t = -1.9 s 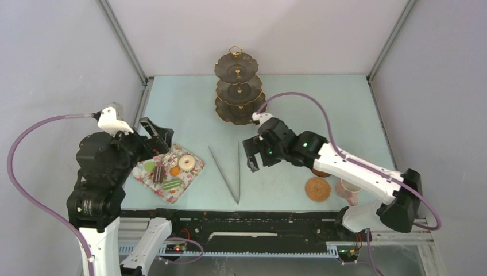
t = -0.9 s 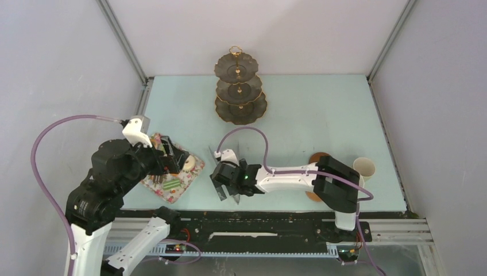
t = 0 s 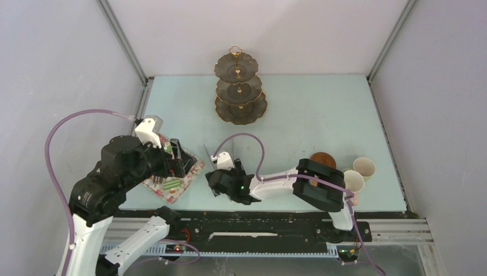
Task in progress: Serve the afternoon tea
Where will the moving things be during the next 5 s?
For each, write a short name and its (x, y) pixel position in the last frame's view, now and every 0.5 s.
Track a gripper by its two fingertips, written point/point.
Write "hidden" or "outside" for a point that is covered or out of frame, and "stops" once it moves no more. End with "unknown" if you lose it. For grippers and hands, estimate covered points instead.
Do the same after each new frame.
metal tongs: (226, 171) (226, 170) (227, 170) (228, 169) (235, 168) (249, 163) (267, 155) (272, 156) (279, 155) (288, 154) (291, 154)
robot's left gripper: (174, 155)/(196, 158) (175, 156)/(198, 160) (174, 155)/(197, 159) (174, 157)/(197, 160) (176, 156)/(199, 158) (178, 148)/(201, 148) (194, 146)/(216, 141) (203, 159)/(221, 150) (202, 162)/(218, 153) (200, 168)/(213, 160) (201, 165)/(209, 160)
robot's right gripper: (217, 183)/(236, 174) (217, 179)/(235, 172) (225, 179)/(238, 173) (222, 177)/(239, 170) (230, 177)/(244, 171) (245, 167)/(258, 164) (267, 156)/(278, 157) (270, 161)/(281, 162) (279, 159)/(289, 159) (288, 157)/(298, 158) (290, 158)/(300, 159)

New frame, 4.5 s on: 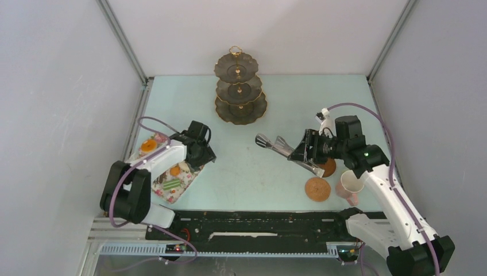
metal tongs: (289, 154) (291, 154) (290, 154) (289, 152) (290, 153) (289, 154) (283, 159) (260, 169) (234, 170) (224, 174) (223, 178)
floral tray: (164, 168) (164, 168) (166, 167) (176, 163) (184, 161) stops
green striped cake slice: (171, 185) (171, 185) (173, 184) (182, 181) (188, 180) stops
white donut: (186, 162) (186, 162) (188, 162) (198, 160) (205, 161) (209, 160) stops
small orange cookie: (175, 171) (175, 171) (177, 170) (186, 167) (194, 166) stops
chocolate cake slice: (158, 175) (158, 175) (160, 174) (171, 170) (179, 167) stops
orange glazed pastry: (149, 145) (149, 145) (151, 144) (163, 140) (173, 138) (177, 137) (177, 137) hidden hidden hidden hidden
chocolate-drizzled pastry: hidden (170, 160) (173, 159) (183, 156) (192, 155) (195, 154) hidden (195, 154) stops
robot's left gripper: (200, 169)/(212, 161) (201, 165)/(209, 161) (203, 164)/(205, 163) (216, 162)/(217, 161) (225, 164)/(225, 164) (223, 160)/(230, 158) (204, 154)/(220, 148) (187, 153)/(206, 143) (180, 143)/(202, 134) (173, 140)/(197, 134) (173, 140)/(197, 134)
robot's right gripper: (288, 157)/(298, 159) (290, 158)/(300, 160) (289, 158)/(299, 160) (288, 156)/(298, 158) (288, 155)/(298, 158) (289, 157)/(299, 160) (283, 162)/(294, 163) (260, 175)/(270, 170) (235, 178)/(242, 167) (227, 183)/(232, 170) (229, 187)/(232, 175)

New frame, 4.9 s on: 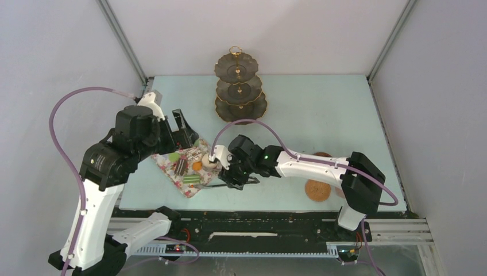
metal tongs: (223, 178) (222, 178) (220, 178) (219, 181) (236, 168) (264, 151) (282, 134) (281, 124) (280, 117) (277, 116) (276, 115)
green striped cake slice: (191, 179) (191, 179) (191, 179) (190, 181) (202, 164) (232, 141) (254, 120) (254, 111) stops
robot's left gripper: (173, 140)/(197, 134) (174, 140)/(198, 135) (174, 140)/(198, 135) (174, 140)/(198, 135) (173, 138)/(197, 132) (176, 133)/(198, 126) (178, 133)/(200, 126) (180, 128)/(203, 122) stops
robot's right gripper: (229, 186)/(232, 174) (229, 187)/(231, 177) (225, 185)/(227, 177) (225, 184)/(227, 179) (236, 170)/(239, 168) (270, 155)/(272, 157) (283, 136)/(285, 139) (282, 127)/(284, 130) (280, 116)/(281, 120) (277, 116)/(278, 120) (276, 115)/(277, 120)

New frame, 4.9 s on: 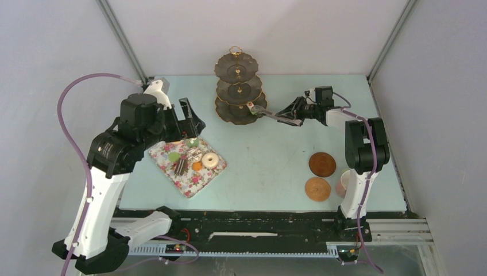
metal tongs: (276, 115) (276, 116) (277, 117) (282, 119) (284, 125) (284, 140) (294, 149) (304, 149) stops
robot's left gripper: (180, 127)/(204, 123) (180, 128)/(204, 124) (180, 128)/(204, 124) (180, 128)/(204, 124) (185, 132)/(208, 128) (195, 139)/(210, 126) (207, 124)/(215, 113) (209, 110)/(214, 101) (213, 111)/(216, 104) (215, 109)/(216, 107) (222, 113)/(223, 111)
robot's right gripper: (276, 115)/(277, 120) (275, 116)/(278, 123) (278, 118)/(281, 126) (281, 119)/(284, 126) (284, 122)/(286, 127) (283, 142)/(286, 145) (295, 152)/(298, 155) (306, 151)/(308, 155) (308, 151)/(310, 155) stops

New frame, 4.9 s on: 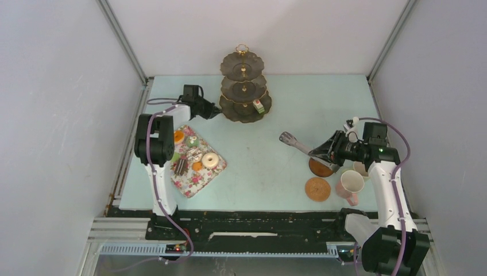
metal tongs: (308, 151) (297, 155) (287, 159) (260, 155) (221, 145) (212, 137) (209, 137) (208, 137) (207, 138) stops
green striped cake slice: (259, 106) (259, 102) (259, 98) hidden hidden (259, 96) stops
robot's left gripper: (220, 112)/(221, 110) (229, 123)/(230, 121) (219, 131)/(224, 123) (188, 139)/(200, 129) (167, 149)/(183, 139) (168, 145)/(186, 138) (169, 144)/(189, 139) (167, 140)/(189, 136) stops
robot's right gripper: (309, 153)/(311, 157) (306, 154)/(308, 158) (296, 159)/(298, 162) (258, 161)/(262, 164) (224, 147)/(229, 150) (214, 137)/(220, 136) (213, 142)/(220, 138) (211, 140)/(217, 136) (209, 145)/(216, 140) (208, 146)/(215, 141) (205, 143)/(212, 137)

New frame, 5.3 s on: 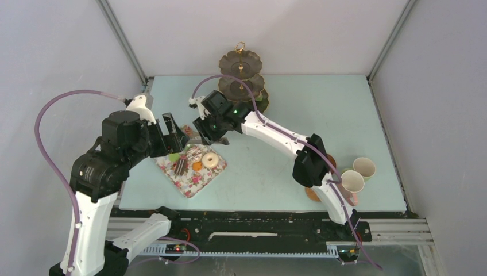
metal tongs: (204, 139) (204, 140) (205, 142) (205, 143) (210, 137) (238, 132) (276, 130) (283, 113) (272, 108) (269, 110) (267, 111)
round pale green cake: (191, 142) (191, 142) (191, 142) (191, 143) (191, 136) (218, 131) (260, 126) (267, 105) (256, 103) (253, 106) (252, 108)
robot's right gripper: (203, 144)/(210, 138) (204, 148)/(211, 141) (205, 150)/(212, 143) (206, 148)/(210, 144) (207, 143)/(211, 139) (238, 138)/(243, 136) (279, 131)/(284, 131) (284, 115)/(288, 115) (271, 108)/(276, 108) (268, 113)/(273, 113) (266, 113)/(274, 113)

